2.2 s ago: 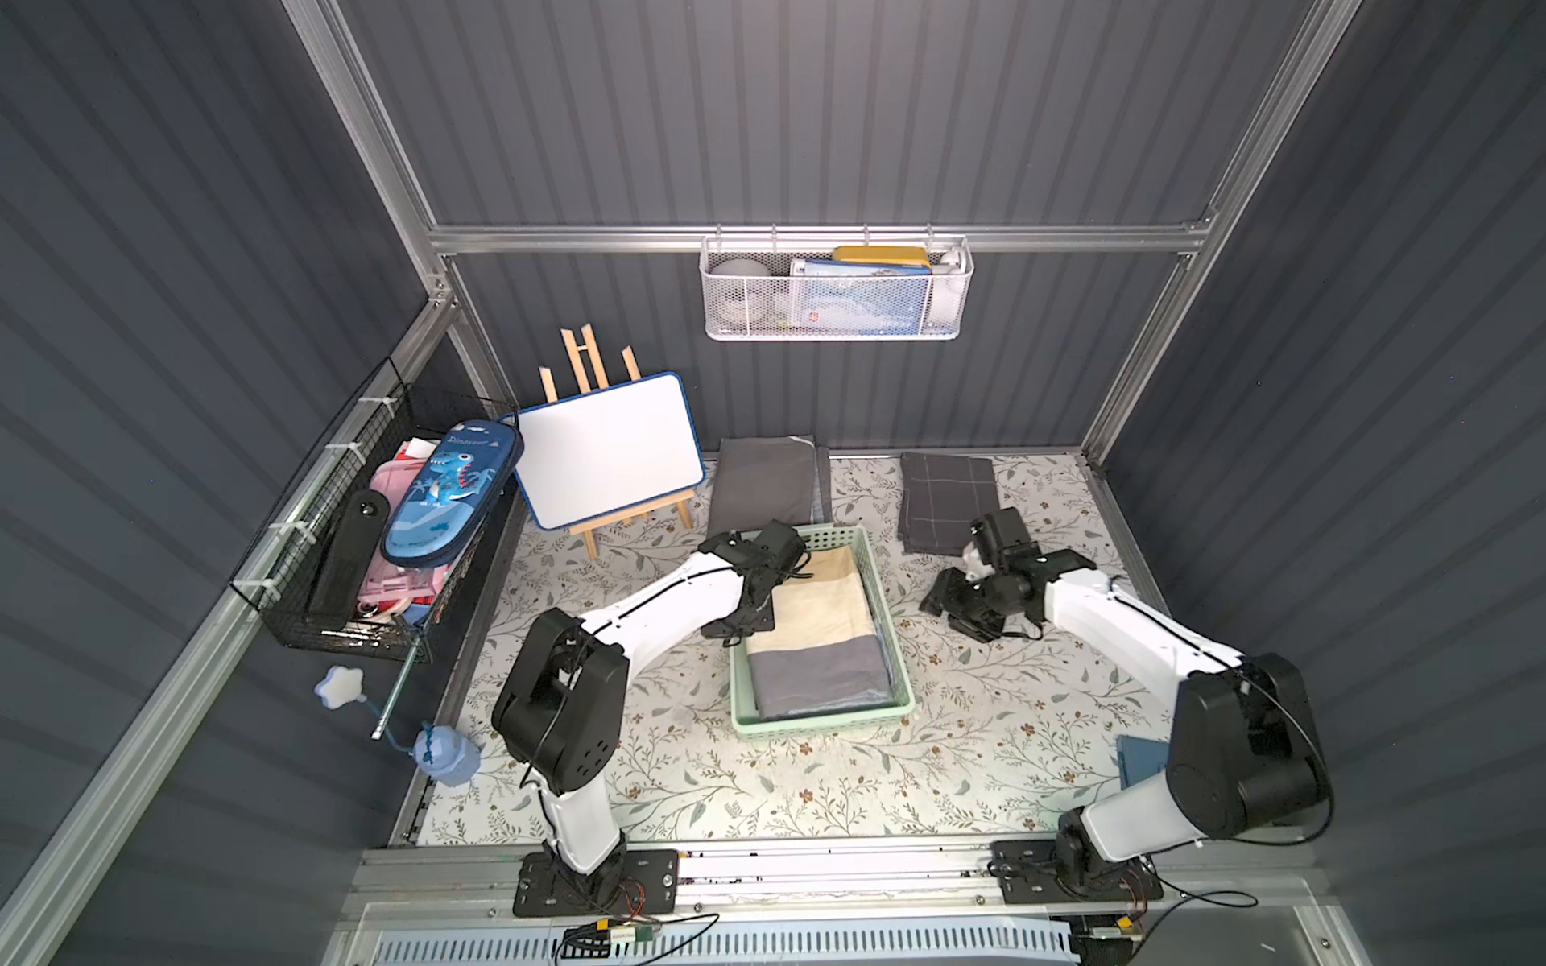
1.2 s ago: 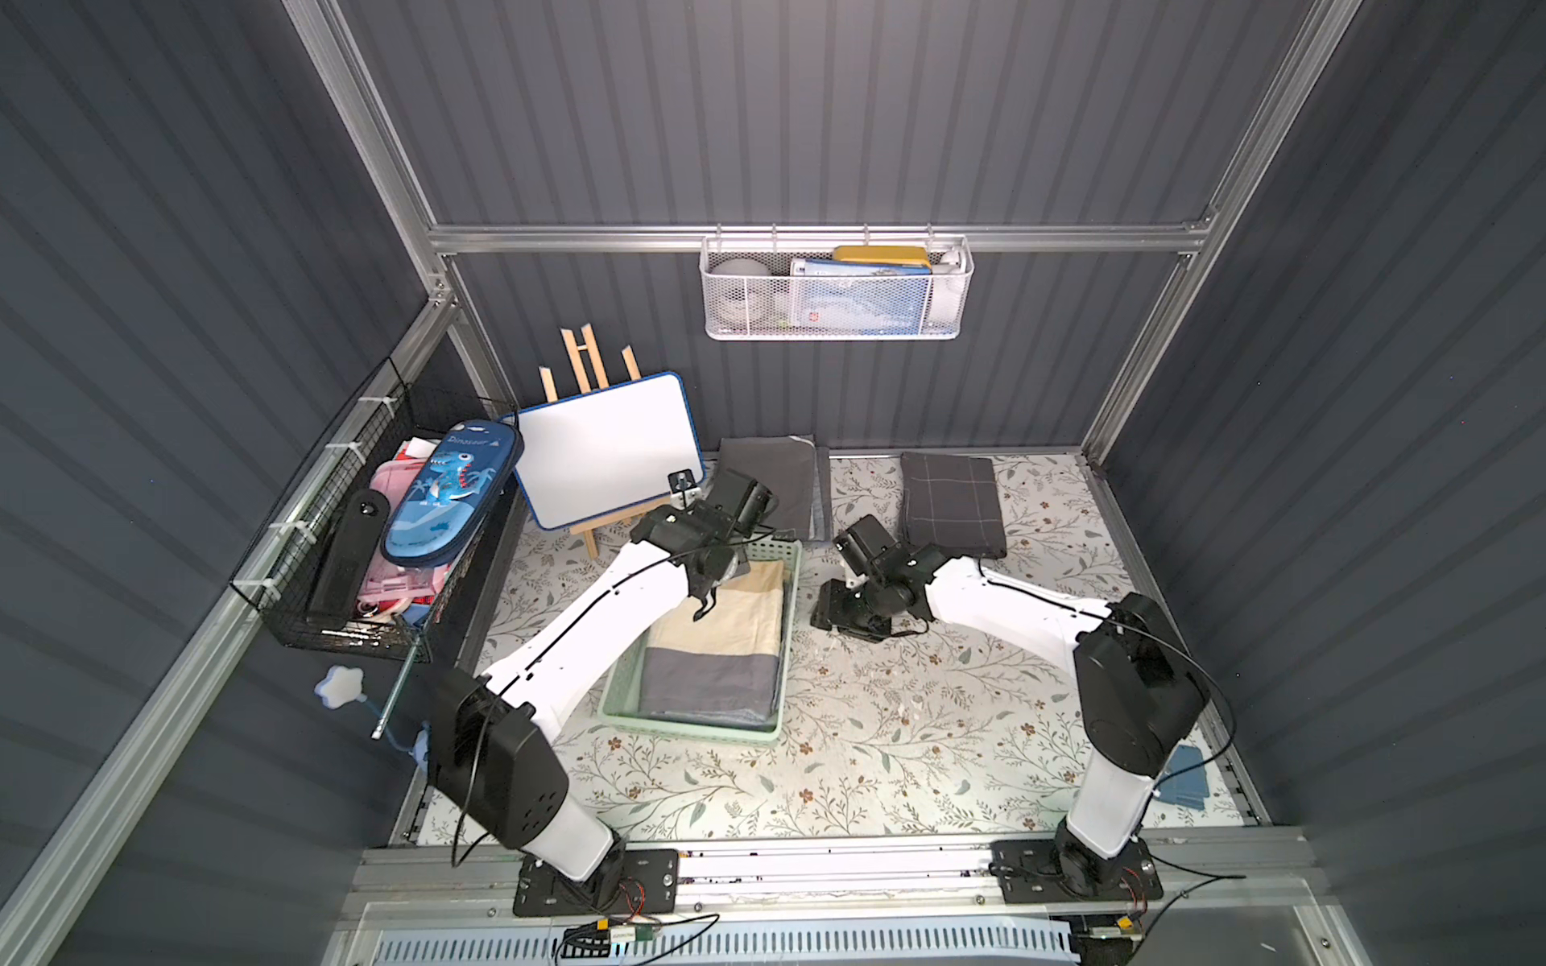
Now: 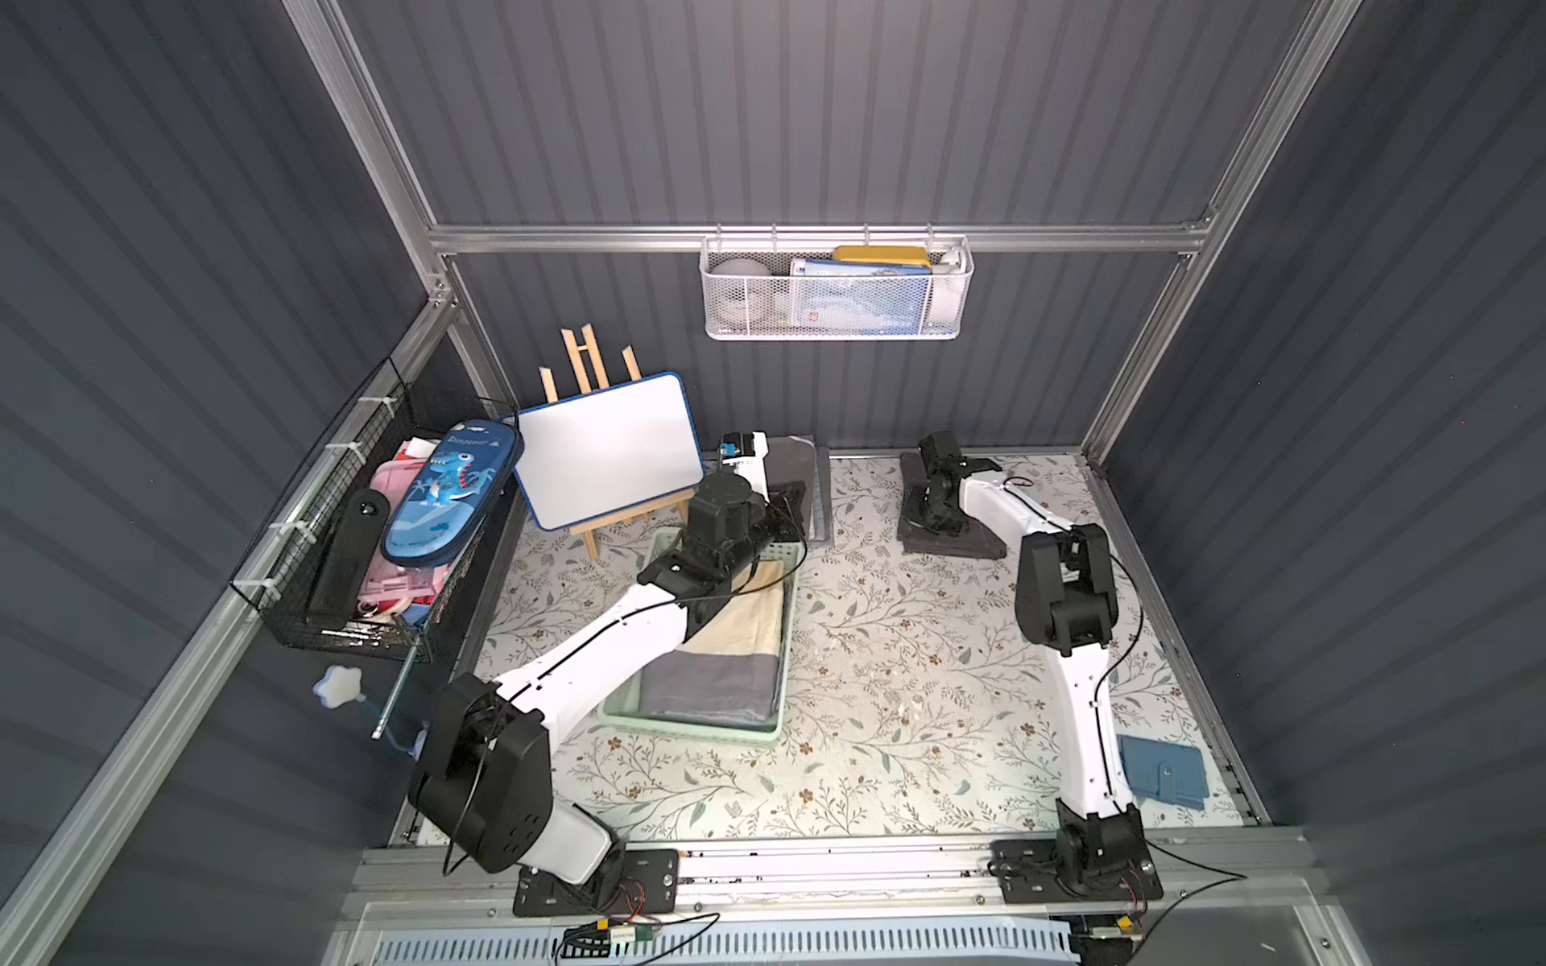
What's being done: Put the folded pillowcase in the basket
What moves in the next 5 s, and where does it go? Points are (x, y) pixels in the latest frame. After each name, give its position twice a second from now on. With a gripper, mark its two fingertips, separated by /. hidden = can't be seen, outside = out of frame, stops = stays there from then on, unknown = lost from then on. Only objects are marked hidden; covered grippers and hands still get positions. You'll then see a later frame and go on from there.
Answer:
dark checked folded pillowcase: (949, 502) (922, 582) (902, 625) (911, 638) (916, 642) (916, 642) (916, 642) (916, 645) (908, 652) (913, 649) (924, 649)
left gripper: (778, 495)/(800, 507) (799, 504)/(811, 528) (831, 534)/(837, 558) (864, 545)/(869, 569) (876, 550)/(877, 575) (873, 556)/(870, 579) (870, 568)/(860, 587) (870, 580)/(860, 592) (870, 539)/(867, 563) (858, 536)/(858, 564) (849, 533)/(852, 565)
right gripper: (920, 517)/(942, 526) (910, 603)/(934, 618) (933, 597)/(953, 621) (959, 640)/(974, 666) (977, 660)/(993, 688) (985, 662)/(1002, 691) (976, 662)/(993, 693) (974, 669)/(988, 696) (957, 686)/(971, 703) (933, 632)/(952, 646) (924, 589)/(945, 602)

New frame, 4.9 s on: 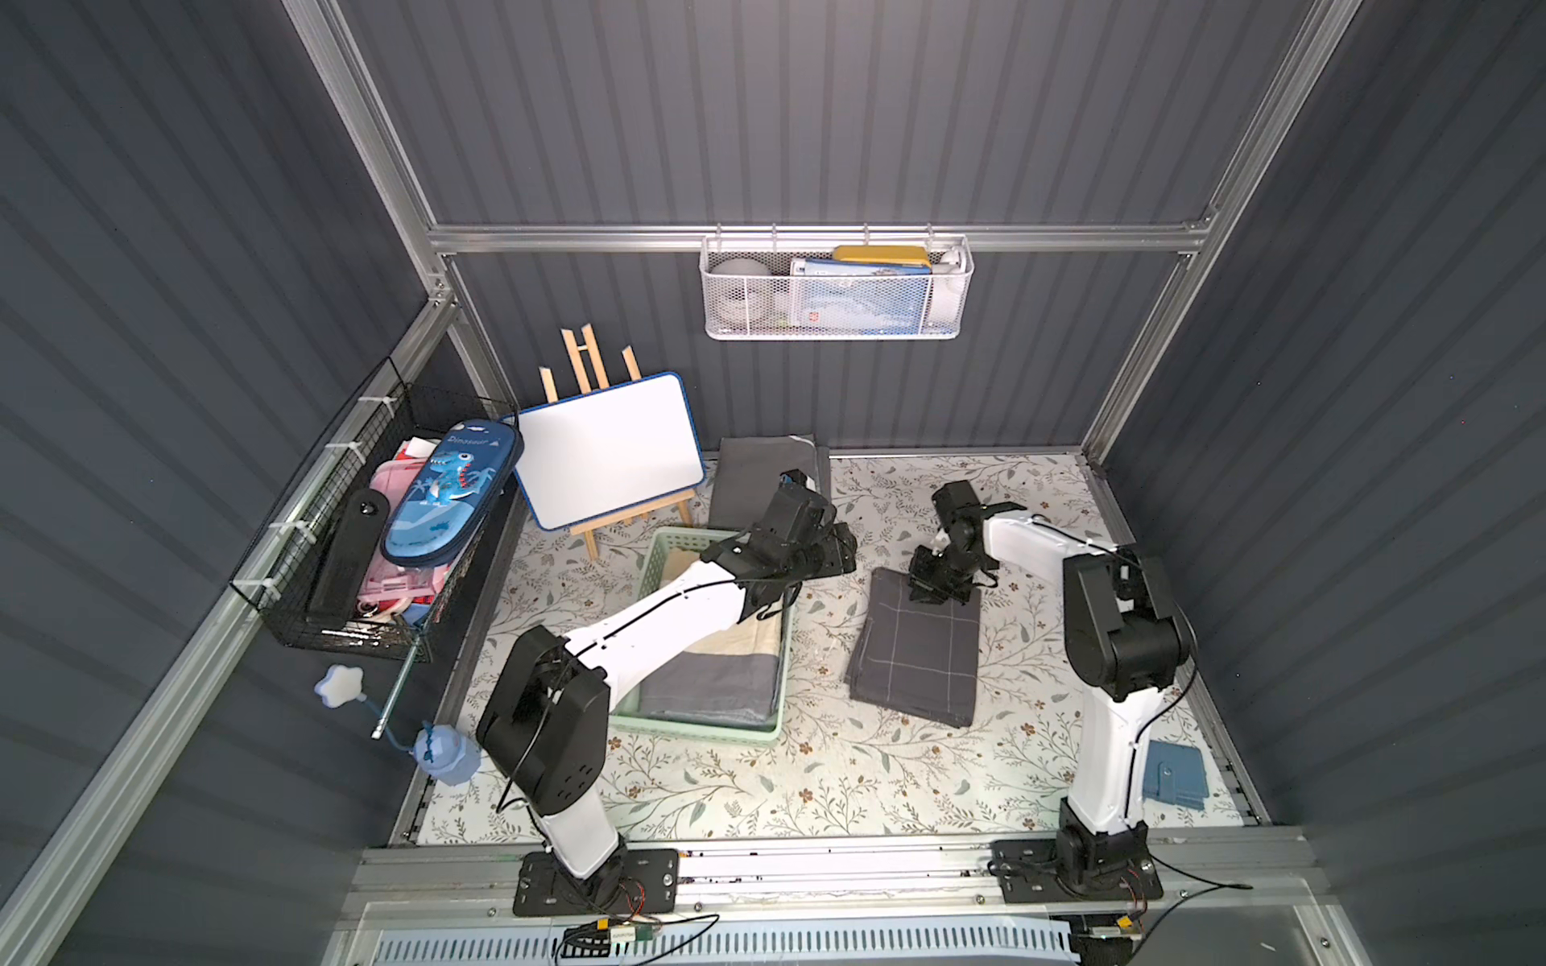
dark checked folded pillowcase: (918, 647) (949, 657) (949, 657) (944, 650) (926, 626) (913, 606) (914, 620) (910, 663) (891, 686) (903, 686) (918, 686)
left gripper: (848, 534)/(850, 565) (852, 533)/(852, 565) (840, 535)/(835, 570) (829, 534)/(824, 571) (822, 533)/(818, 572) (820, 533)/(816, 571) (821, 538)/(816, 577) (823, 547)/(818, 585) (838, 563)/(831, 597) (858, 582)/(850, 611) (879, 597)/(869, 621)
right gripper: (913, 584)/(935, 597) (970, 629)/(990, 647) (967, 691)/(984, 712) (951, 701)/(969, 719) (906, 644)/(926, 659) (924, 580)/(945, 594) (953, 607)/(972, 622) (945, 661)/(965, 678) (928, 659)/(949, 676) (939, 643)/(959, 661) (963, 645)/(980, 665)

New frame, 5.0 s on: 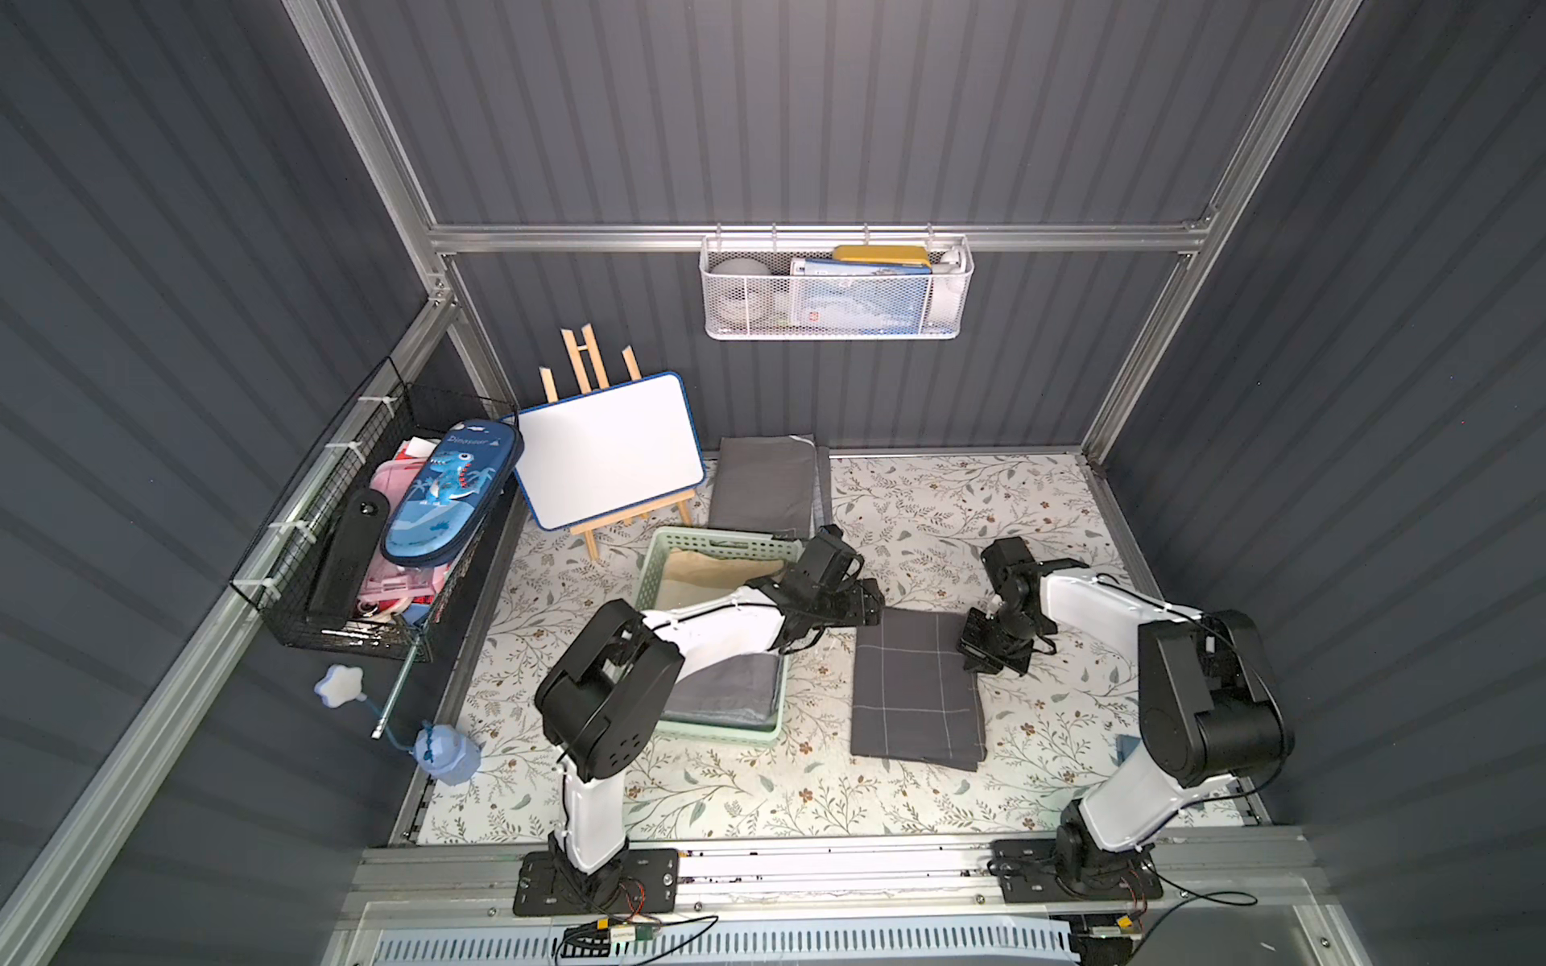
dark checked folded pillowcase: (918, 686) (918, 686) (918, 686) (916, 686) (899, 657) (877, 603) (751, 607) (718, 631) (717, 630) (718, 630) (734, 632)
left gripper: (879, 597)/(870, 621) (877, 604)/(865, 621) (879, 611)/(867, 625) (877, 613)/(867, 625) (874, 583)/(865, 595) (868, 526)/(861, 538) (738, 532)/(729, 540) (694, 565)/(685, 572) (693, 563)/(679, 573) (703, 483)/(704, 515) (704, 499)/(711, 531)
right gripper: (961, 645)/(978, 664) (981, 650)/(1002, 679) (976, 720)/(1002, 749) (959, 737)/(978, 758) (942, 714)/(954, 728) (918, 666)/(930, 679) (788, 653)/(800, 663) (752, 668)/(764, 675) (749, 671)/(770, 683) (784, 642)/(800, 653) (802, 638)/(814, 643)

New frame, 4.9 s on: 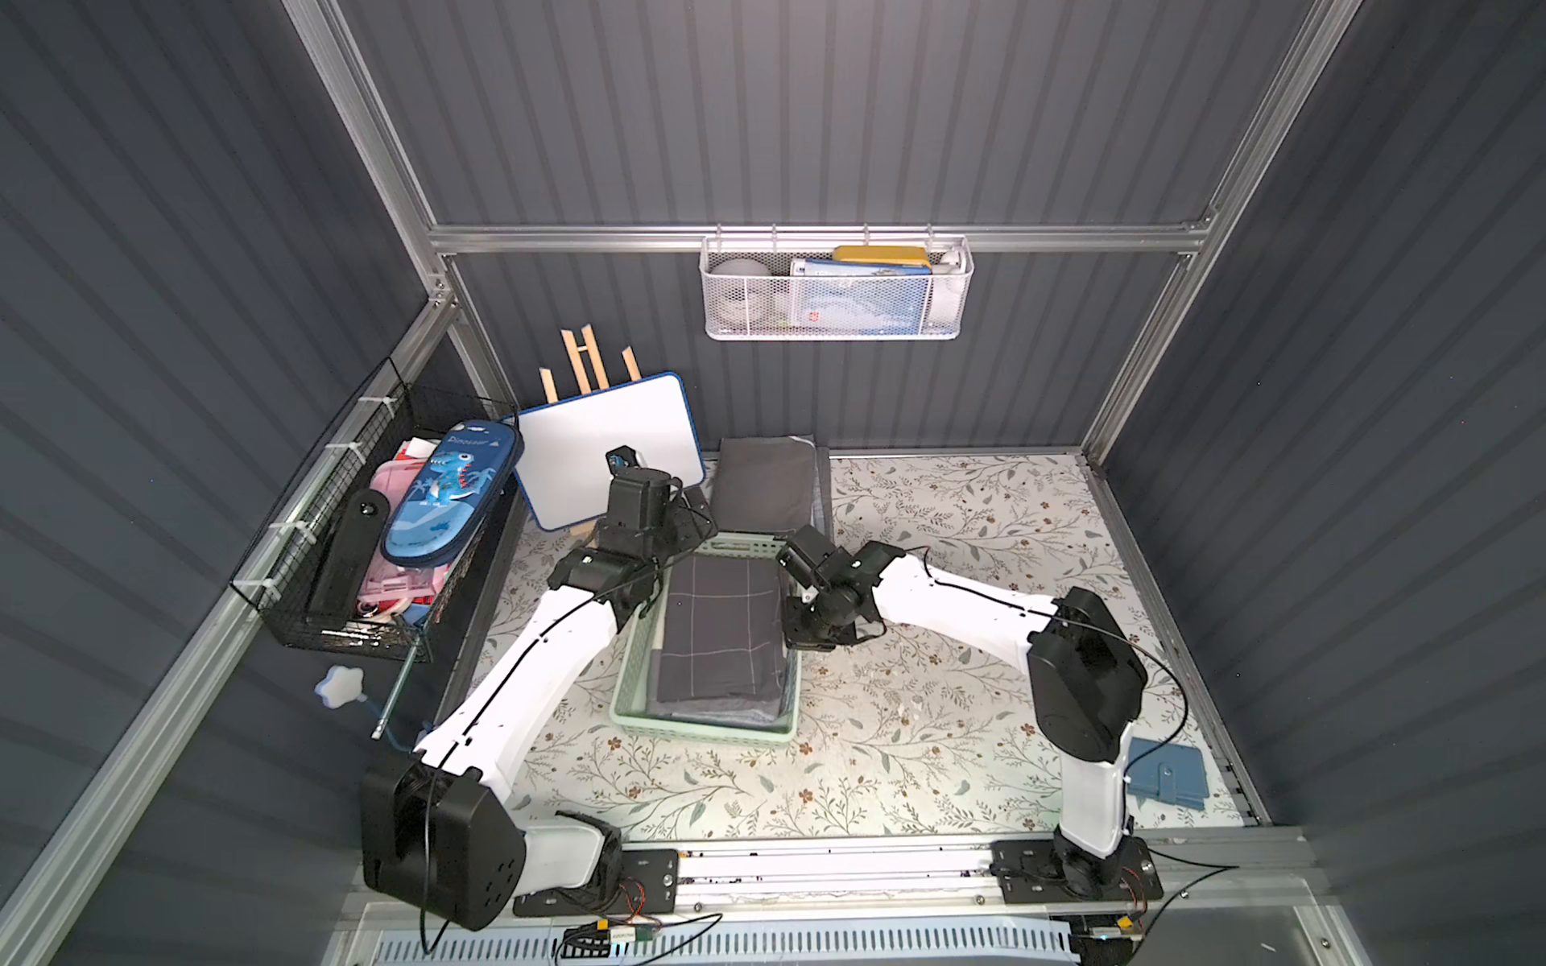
light green plastic basket: (715, 635) (812, 650) (911, 633) (969, 622) (983, 621) stops
dark checked folded pillowcase: (722, 630) (812, 640) (912, 627) (972, 617) (988, 613) stops
plain grey folded pillowcase: (771, 490) (771, 490) (771, 490) (771, 490) (771, 490) (775, 498) (793, 564) (791, 674) (776, 689) (761, 690) (746, 691)
beige and grey folded pillowcase: (722, 642) (812, 652) (911, 639) (969, 629) (983, 625) stops
left gripper: (703, 500)/(710, 531) (710, 490)/(717, 526) (739, 505)/(741, 537) (758, 506)/(758, 537) (782, 491)/(780, 518) (793, 514)/(785, 535) (825, 591)/(814, 613) (842, 694)/(826, 716) (796, 697)/(781, 722) (763, 646)/(755, 674) (728, 596)/(728, 628)
right gripper: (790, 638)/(802, 642) (879, 642)/(894, 645) (975, 632)/(991, 634) (1026, 616)/(1044, 619) (1026, 596)/(1048, 606) (1002, 600)/(1026, 623) (992, 602)/(1014, 626) (926, 626)/(950, 646) (822, 654)/(844, 668) (797, 678)/(820, 690) (774, 699)/(798, 709)

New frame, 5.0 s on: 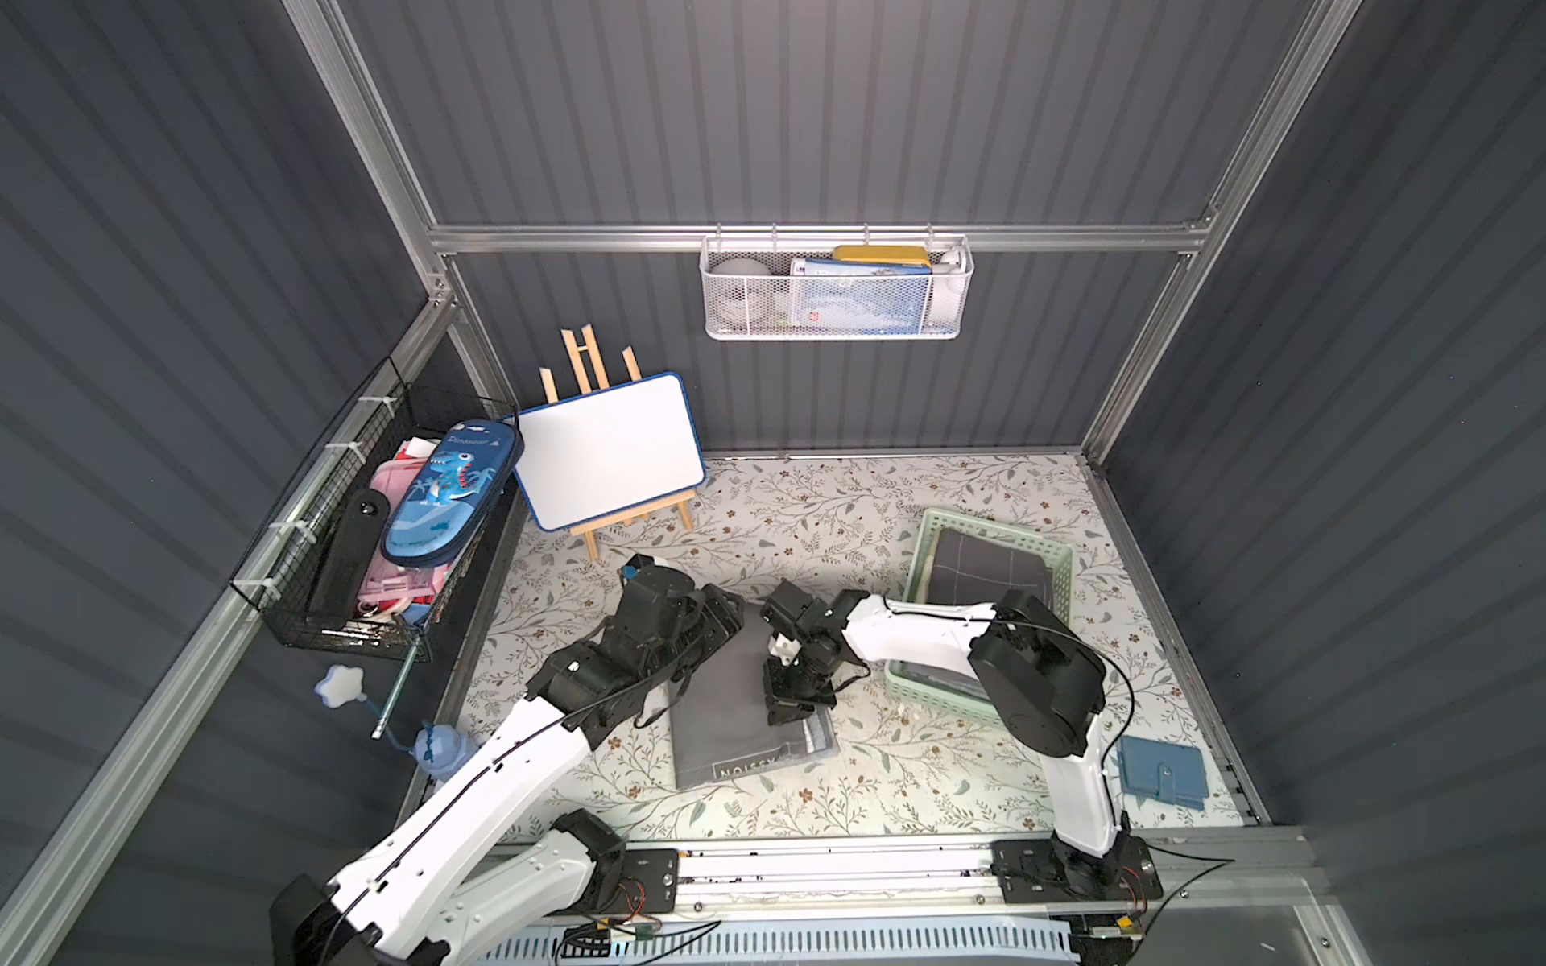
plain grey folded pillowcase: (746, 691) (746, 691) (746, 691) (746, 691) (749, 700) (761, 676) (857, 595) (979, 610) stops
left gripper: (732, 599)/(732, 630) (667, 560)/(669, 589) (674, 580)/(672, 606) (688, 601)/(679, 618) (698, 623)/(691, 633) (708, 594)/(703, 604) (806, 506)/(802, 518) (941, 511)/(936, 523) (948, 516)/(941, 528) (943, 512)/(935, 531) (935, 506)/(926, 534)
right gripper: (773, 700)/(797, 710) (792, 686)/(816, 698) (802, 710)/(826, 722) (797, 724)/(819, 734) (802, 729)/(814, 737) (816, 715)/(829, 722) (909, 661)/(921, 670) (1010, 675)/(1022, 685) (1012, 668)/(1024, 679) (1013, 653)/(1030, 670) (1017, 639)/(1037, 659)

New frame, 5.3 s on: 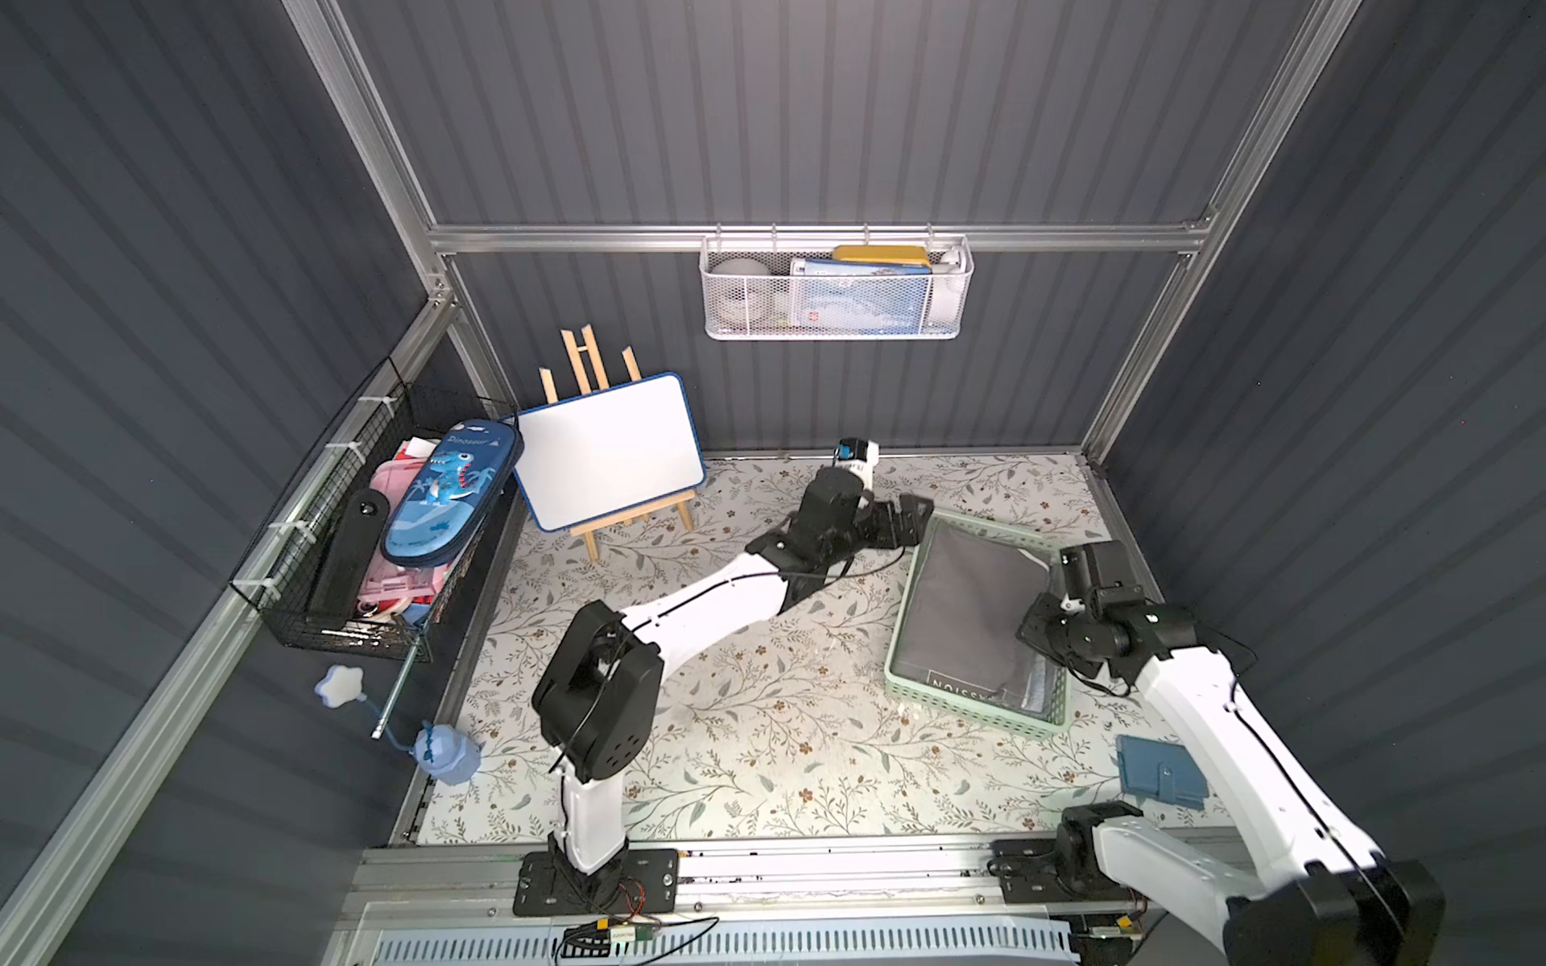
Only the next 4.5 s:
light green plastic basket: (983, 621) (983, 621) (984, 621) (989, 622) (964, 623) (872, 611) (848, 590) (829, 572) stops
plain grey folded pillowcase: (978, 618) (978, 618) (981, 618) (985, 619) (960, 621) (870, 611) (846, 591) (826, 575) stops
left gripper: (930, 502)/(920, 536) (911, 558)/(903, 586) (909, 591)/(900, 609) (918, 599)/(908, 608) (897, 597)/(885, 603) (804, 589)/(792, 594) (779, 581)/(767, 585) (761, 568)/(748, 574) (686, 535)/(721, 531) (571, 534)/(653, 512)
right gripper: (1019, 630)/(1041, 652) (968, 582)/(989, 604) (971, 555)/(994, 579) (1003, 576)/(1028, 602) (1015, 613)/(1039, 639) (1010, 618)/(1034, 645) (1006, 620)/(1031, 646) (1001, 618)/(1027, 645) (987, 583)/(1000, 615) (977, 587)/(978, 621)

